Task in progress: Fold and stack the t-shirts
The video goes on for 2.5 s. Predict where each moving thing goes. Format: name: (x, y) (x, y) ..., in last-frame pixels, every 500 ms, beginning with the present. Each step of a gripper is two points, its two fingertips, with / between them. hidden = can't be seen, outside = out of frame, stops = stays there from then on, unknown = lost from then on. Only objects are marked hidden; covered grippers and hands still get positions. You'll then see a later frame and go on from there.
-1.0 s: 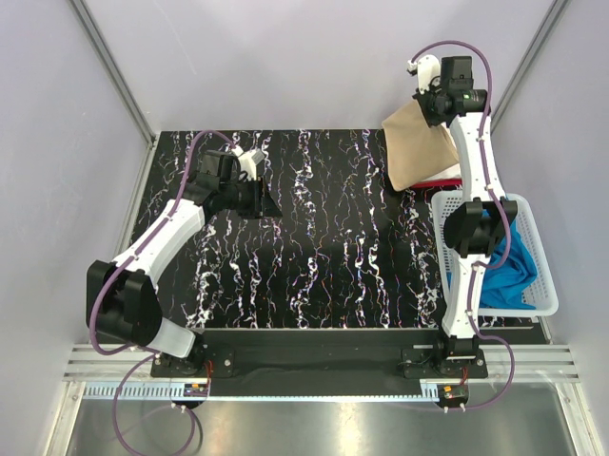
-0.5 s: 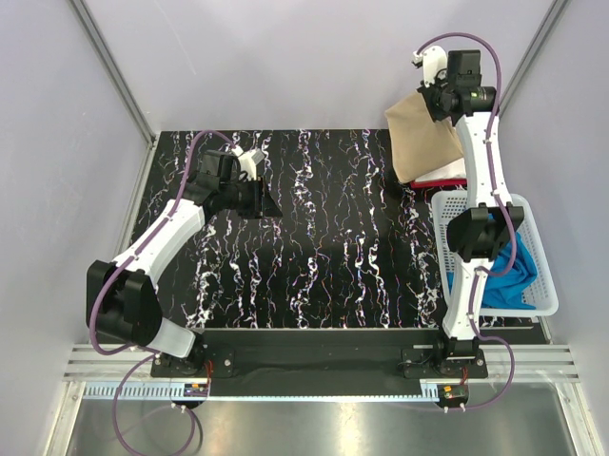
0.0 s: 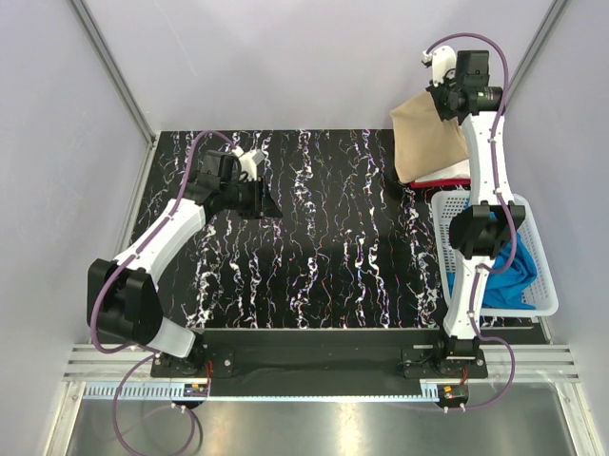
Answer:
folded tan t-shirt: (428, 139) (437, 144) stops
robot's left gripper: (276, 216)/(282, 215) (276, 219)/(282, 219) (275, 223)/(283, 222) (273, 214)/(281, 214) (249, 184)/(272, 187) (244, 184)/(268, 191)
robot's right gripper: (442, 108)/(442, 108) (459, 119)/(459, 119) (458, 108)/(477, 102) (453, 111)/(474, 116) (413, 170)/(437, 188) (415, 185)/(437, 203)

